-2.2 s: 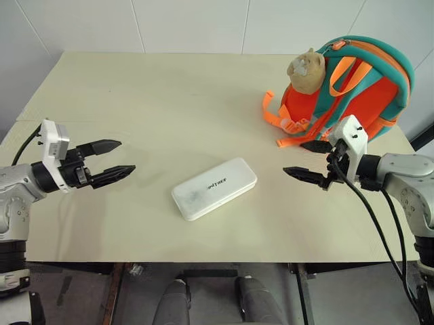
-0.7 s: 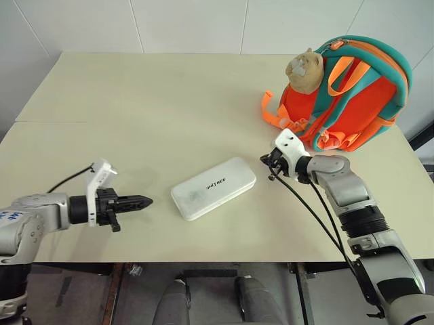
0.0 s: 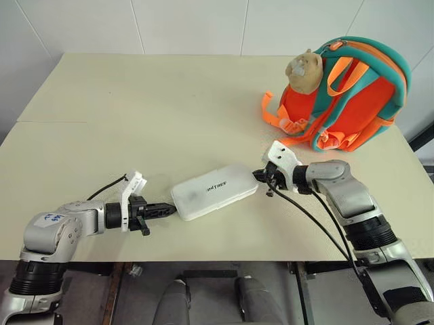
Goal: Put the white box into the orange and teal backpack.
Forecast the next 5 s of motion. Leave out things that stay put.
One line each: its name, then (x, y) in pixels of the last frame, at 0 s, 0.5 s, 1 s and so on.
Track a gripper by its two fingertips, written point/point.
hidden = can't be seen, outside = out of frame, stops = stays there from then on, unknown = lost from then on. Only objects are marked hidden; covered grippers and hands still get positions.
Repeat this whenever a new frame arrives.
white box: (215, 192) (218, 196) (220, 199) (220, 199) (220, 199) (220, 199) (220, 199) (220, 200) (222, 200) (219, 195) (214, 177)
left gripper: (177, 209)/(174, 208) (176, 201)/(174, 199) (172, 196)/(169, 195) (167, 190)/(164, 190) (169, 182)/(163, 188) (180, 191)/(172, 200) (189, 188)/(179, 198) (196, 188)/(187, 196) (200, 195)/(193, 198) (197, 190)/(191, 193) (191, 175)/(185, 179)
right gripper: (252, 173)/(254, 172) (260, 191)/(262, 189) (268, 199)/(270, 198) (278, 196)/(281, 196) (280, 193)/(285, 195) (273, 192)/(278, 194) (268, 193)/(272, 194) (264, 194)/(268, 195) (264, 192)/(268, 193) (272, 176)/(278, 177) (290, 153)/(301, 148)

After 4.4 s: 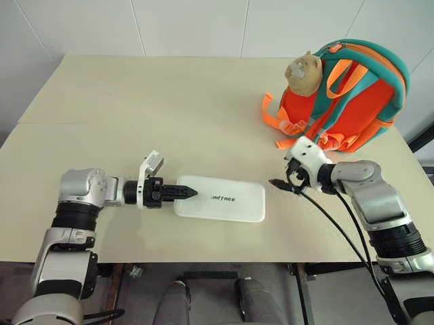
white box: (220, 198) (215, 181) (210, 163) (198, 146) (173, 130) (147, 117) (141, 106) (140, 86) (165, 106) (209, 118) hidden
orange and teal backpack: (345, 95) (346, 95) (346, 95) (344, 94) (333, 94) (295, 108) (271, 127) (266, 138) (265, 139) (264, 136) (262, 138)
beige plush zipper charm: (305, 72) (306, 72) (307, 72) (303, 70) (287, 67) (245, 89) (217, 120) (216, 130) (219, 134) (216, 129) (210, 133)
left gripper: (198, 193)/(192, 196) (192, 178)/(186, 182) (186, 163)/(181, 168) (175, 148)/(170, 154) (152, 133)/(148, 139) (128, 119)/(124, 126) (120, 110)/(117, 116) (111, 96)/(108, 101) (132, 115)/(128, 112) (190, 123)/(187, 109) (192, 143)/(189, 125)
right gripper: (269, 181)/(273, 183) (287, 157)/(296, 153) (305, 134)/(320, 124) (301, 111)/(315, 103) (286, 88)/(293, 88) (259, 104)/(265, 105) (247, 141)/(253, 141) (252, 164)/(258, 162) (254, 166)/(260, 165) (251, 165)/(256, 164) (245, 167)/(251, 166)

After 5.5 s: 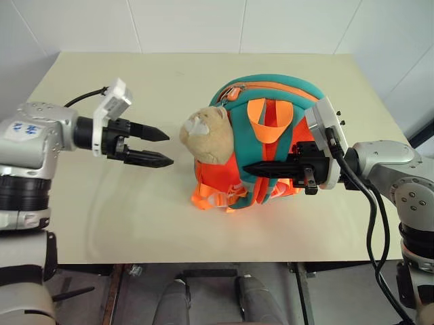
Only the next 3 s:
orange and teal backpack: (260, 139) (262, 139) (263, 140) (262, 145) (263, 148) (268, 150) (273, 151)
beige plush zipper charm: (207, 135) (212, 131) (207, 128) (177, 130) (182, 169) (182, 163) (195, 161)
left gripper: (174, 162)/(170, 139) (193, 153)/(188, 132) (207, 138)/(202, 124) (177, 135)/(174, 128) (181, 172)/(179, 163) (173, 165)/(167, 147) (149, 151)/(135, 129)
right gripper: (242, 169)/(248, 167) (241, 168)/(246, 167) (240, 170)/(245, 169) (239, 176)/(245, 175) (241, 179)/(249, 173) (272, 189)/(285, 164) (339, 202)/(353, 172)

